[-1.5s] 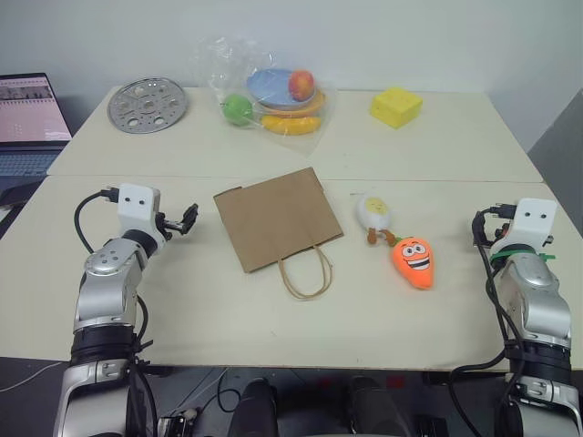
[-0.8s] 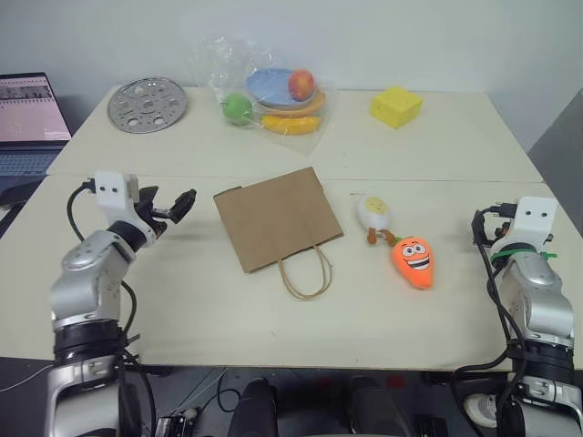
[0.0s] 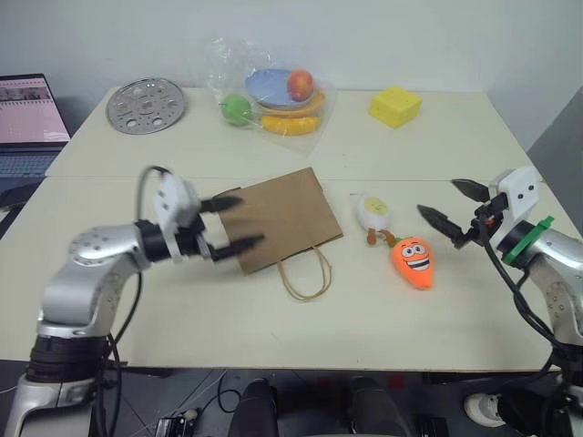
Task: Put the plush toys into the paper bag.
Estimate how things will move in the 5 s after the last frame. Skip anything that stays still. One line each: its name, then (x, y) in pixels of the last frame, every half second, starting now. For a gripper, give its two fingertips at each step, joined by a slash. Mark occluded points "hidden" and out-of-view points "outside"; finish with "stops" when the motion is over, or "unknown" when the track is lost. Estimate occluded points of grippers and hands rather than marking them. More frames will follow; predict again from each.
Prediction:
brown paper bag: (279, 219) (281, 219) (283, 219) (283, 219) (286, 209) (290, 200) (287, 198) (284, 196) (268, 194) (271, 168) (278, 184)
left gripper: (243, 200)/(265, 237) (274, 223)/(285, 262) (306, 245)/(306, 288) (314, 254)/(314, 277) (322, 223)/(322, 228) (312, 186)/(312, 190) (313, 178)/(313, 182) (313, 169)/(313, 173) (281, 98)/(282, 103) (268, 46)/(271, 50) (271, 84)/(272, 88)
right gripper: (417, 206)/(451, 180) (399, 233)/(428, 200) (381, 261)/(406, 219) (379, 267)/(403, 224) (377, 261)/(403, 219) (347, 235)/(374, 201) (315, 218)/(342, 192) (283, 202)/(309, 182) (267, 206)/(297, 187) (275, 213)/(304, 192) (278, 207)/(308, 188)

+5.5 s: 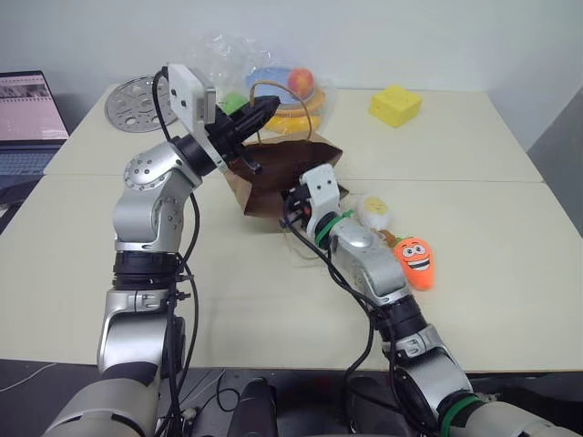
white egg plush toy: (374, 217) (374, 217) (370, 216) (372, 203) (375, 190) (363, 179) (309, 196) (280, 173) (279, 185) (287, 198) (284, 200)
left gripper: (278, 97)/(280, 102) (278, 105)/(280, 109) (283, 108)/(285, 113) (283, 109)/(285, 114) (283, 110)/(285, 115) (284, 113)/(285, 118) (288, 114)/(290, 119) (289, 116)/(291, 120) (291, 118)/(292, 123) (293, 121)/(295, 126) (293, 124)/(295, 129)
right gripper: (279, 192)/(310, 175) (319, 150)/(326, 142) (362, 195)/(401, 183) (370, 193)/(396, 184) (378, 191)/(392, 186) (373, 189)/(378, 184) (323, 203)/(328, 196) (289, 179)/(294, 173) (271, 182)/(297, 160) (330, 194)/(363, 171) (393, 256)/(426, 241)

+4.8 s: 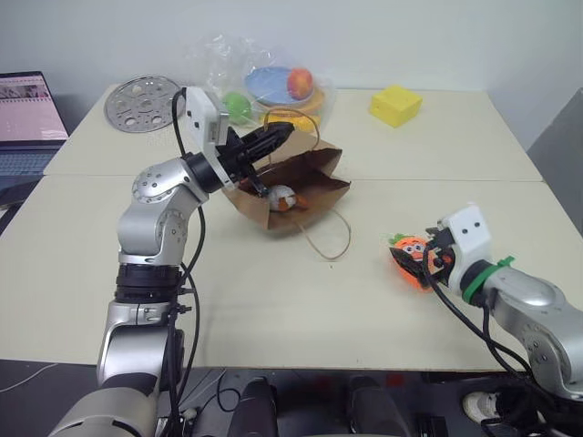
brown paper bag: (284, 180) (286, 180) (287, 180) (287, 180) (285, 181) (281, 184) (280, 187) stops
white egg plush toy: (282, 198) (285, 201) (286, 201) (286, 200) (286, 201) (285, 203) (285, 205) (284, 207) (294, 202) stops
orange carrot plush toy: (414, 261) (414, 261) (400, 231) (360, 202) (313, 183) (292, 174) (293, 180) (295, 186) stops
left gripper: (292, 124)/(294, 128) (293, 125)/(295, 129) (293, 125)/(295, 130) (296, 124)/(297, 129) (299, 124)/(301, 128) (301, 126)/(303, 130) (302, 126)/(304, 130) (303, 126)/(305, 130) (305, 112)/(307, 117) stops
right gripper: (389, 248)/(425, 229) (398, 269)/(426, 258) (398, 244)/(413, 235) (366, 218)/(373, 210) (319, 196)/(327, 188) (302, 185)/(311, 176) (324, 193)/(344, 180) (347, 201)/(378, 183) (351, 236)/(380, 228) (344, 236)/(374, 230) (348, 225)/(365, 225)

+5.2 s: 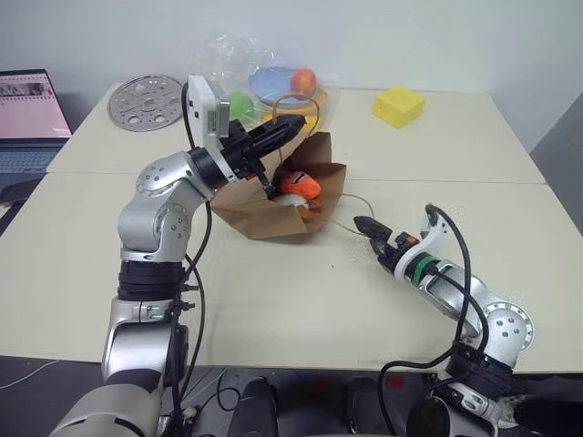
brown paper bag: (279, 190) (277, 192) (277, 191) (279, 186) (289, 192) (307, 216) (314, 221) (319, 221) (322, 221) stops
white egg plush toy: (292, 206) (289, 208) (286, 207) (285, 198) (281, 199) hidden hidden (308, 229) (308, 229) hidden hidden
orange carrot plush toy: (298, 185) (295, 186) (294, 186) (295, 181) (292, 183) hidden hidden (317, 215) (317, 215) hidden hidden
left gripper: (304, 117)/(306, 121) (304, 119)/(306, 124) (304, 120)/(306, 125) (301, 119)/(302, 123) (290, 107)/(292, 111) (296, 139)/(298, 144) (288, 166)/(296, 177) (263, 198)/(282, 224) (266, 215)/(292, 244) (283, 219)/(304, 240) (302, 228)/(305, 232)
right gripper: (353, 218)/(360, 223) (345, 217)/(356, 243) (352, 224)/(357, 232) (358, 176)/(361, 180) (328, 131)/(330, 136) (306, 139)/(308, 144) (314, 177)/(320, 174) (335, 215)/(347, 194) (348, 239)/(361, 199) (352, 239)/(364, 195) (352, 239)/(365, 192)

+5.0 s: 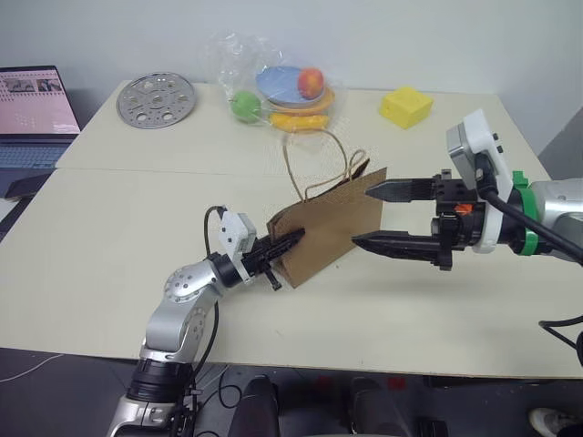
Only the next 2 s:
brown paper bag: (326, 223) (322, 205) (345, 244) stops
left gripper: (302, 228)/(305, 232) (287, 197)/(288, 200) (311, 231)/(312, 235) (258, 182)/(271, 199) (215, 142)/(238, 171)
right gripper: (352, 239)/(365, 192) (422, 189)/(439, 150) (420, 205)/(426, 150) (423, 200)/(431, 152) (426, 197)/(435, 154)

